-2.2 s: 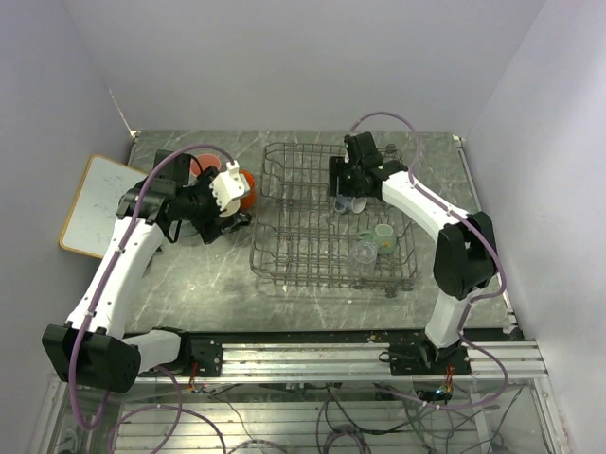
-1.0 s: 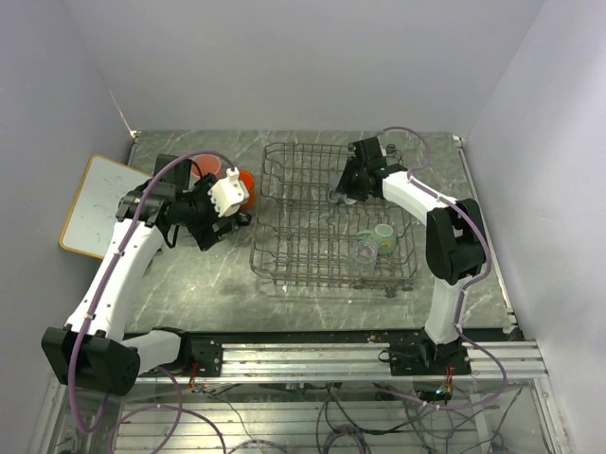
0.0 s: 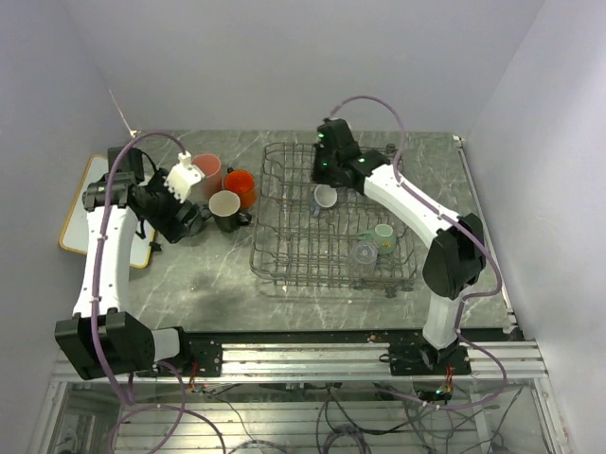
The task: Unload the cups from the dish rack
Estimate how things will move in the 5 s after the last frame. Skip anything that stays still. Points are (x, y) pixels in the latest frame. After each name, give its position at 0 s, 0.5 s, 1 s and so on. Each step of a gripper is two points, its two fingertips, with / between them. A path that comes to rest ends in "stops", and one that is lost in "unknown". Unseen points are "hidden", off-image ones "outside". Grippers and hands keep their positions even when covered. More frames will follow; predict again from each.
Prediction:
small blue-grey mug: (324, 199) (315, 201) (315, 201) (315, 201) (316, 201) (314, 198) (281, 216) (247, 234) (221, 246) (220, 242) (220, 239)
robot's left gripper: (168, 208)/(189, 232) (136, 223)/(158, 244) (144, 224)/(164, 247) (150, 222)/(169, 245) (160, 214)/(179, 237) (158, 213)/(179, 235) (147, 208)/(172, 227) (138, 210)/(164, 229) (147, 216)/(170, 238) (153, 219)/(174, 243) (161, 220)/(181, 244)
robot's right gripper: (312, 177)/(312, 177) (237, 205)/(239, 205) (324, 195)/(344, 194) (324, 202)/(340, 199) (322, 200)/(328, 199) (324, 196)/(325, 195) (252, 210)/(254, 209) (235, 245)/(236, 244) (233, 244)/(235, 244) (224, 237)/(236, 234) (224, 208)/(247, 205)

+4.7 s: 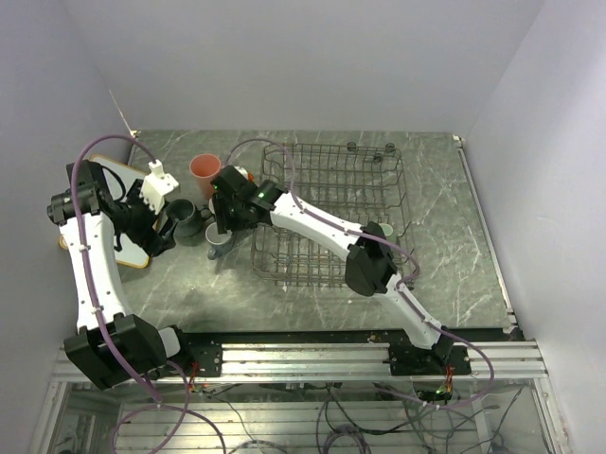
clear tumbler: hidden (363, 257) (363, 257) (363, 257) (363, 257) (362, 250) (331, 226) (288, 216) (271, 221) (266, 214) (192, 168)
robot's left gripper: (155, 219)/(175, 243) (179, 221)/(194, 247) (234, 231)/(243, 261) (248, 235)/(257, 264) (250, 227)/(261, 254) (252, 216)/(263, 245) (244, 209)/(253, 244) (244, 196)/(253, 236) (247, 186)/(256, 220) (248, 197)/(248, 197) (165, 146)/(165, 146)
robot's right gripper: (221, 231)/(237, 228) (260, 196)/(291, 193) (338, 230)/(369, 231) (353, 244)/(388, 247) (347, 252)/(378, 255) (352, 251)/(375, 253) (328, 209)/(350, 212) (288, 204)/(297, 211) (275, 209)/(275, 217) (268, 197)/(268, 210) (338, 178)/(363, 191)

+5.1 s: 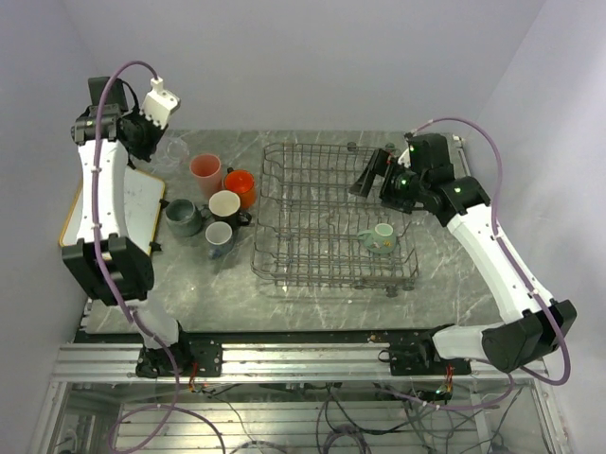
clear tumbler: (169, 154) (173, 183) (187, 183) (187, 186) (187, 186) (187, 186) (187, 186) hidden hidden hidden hidden
robot's left gripper: (156, 150)/(156, 150) (164, 179)/(164, 179) (176, 176)/(178, 177) (162, 170)/(180, 182) (151, 150)/(175, 164) (131, 119)/(162, 136) (178, 158)/(203, 177) (183, 166)/(207, 186) (185, 170)/(209, 190) stops
robot's right gripper: (352, 190)/(381, 202) (371, 209)/(405, 219) (371, 222)/(405, 230) (368, 221)/(401, 229) (368, 222)/(400, 229) (362, 231)/(393, 237) (366, 240)/(397, 246) (362, 238)/(392, 240) (342, 221)/(372, 220) (345, 228)/(367, 221) (353, 231)/(366, 226)

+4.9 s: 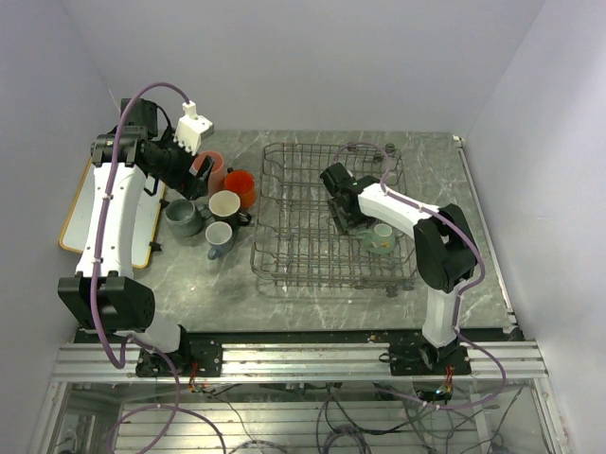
mint green mug: (381, 239) (382, 241) (383, 241) (382, 241) (381, 240) (381, 240) (382, 237) hidden (280, 205) (259, 214) (239, 225)
robot's left gripper: (185, 173)/(209, 192) (184, 173)/(209, 192) (183, 173)/(208, 192) (183, 173)/(208, 192) (184, 174)/(208, 193) (184, 175)/(208, 194) (183, 175)/(207, 195) (188, 182)/(209, 205) (232, 206)/(242, 239) (230, 203)/(238, 238) (228, 206)/(233, 228)
robot's right gripper: (349, 232)/(366, 226) (360, 228)/(369, 224) (357, 235)/(370, 229) (353, 234)/(373, 232) (351, 229)/(363, 237) (362, 236)/(373, 246) (367, 240)/(369, 242) (351, 234)/(353, 235) (303, 224)/(304, 224) (264, 230)/(265, 231) (246, 242)/(246, 243)

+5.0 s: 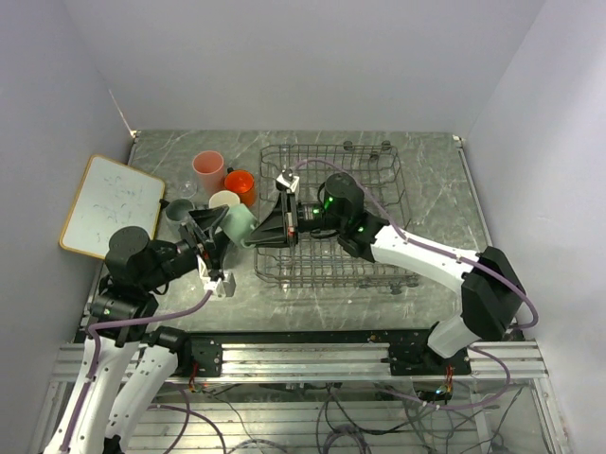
mint green mug: (239, 225) (236, 244) (219, 277) (223, 285) stops
robot's left gripper: (228, 207)/(233, 228) (232, 225)/(232, 226) (225, 264)/(224, 265) (221, 283)/(221, 284) (222, 271)/(225, 290) (216, 234)/(226, 266) (162, 214)/(195, 226) (164, 230)/(195, 235) (175, 233)/(204, 235) (165, 235)/(197, 236) (168, 247)/(200, 248)
robot's right gripper: (246, 243)/(246, 244) (241, 245)/(244, 254) (305, 204)/(323, 219) (332, 207)/(353, 221) (338, 207)/(360, 221) (362, 199)/(392, 213) (402, 213)/(436, 225) (424, 228)/(456, 244) (423, 243)/(456, 254) (422, 245)/(456, 256) (412, 243)/(446, 249)

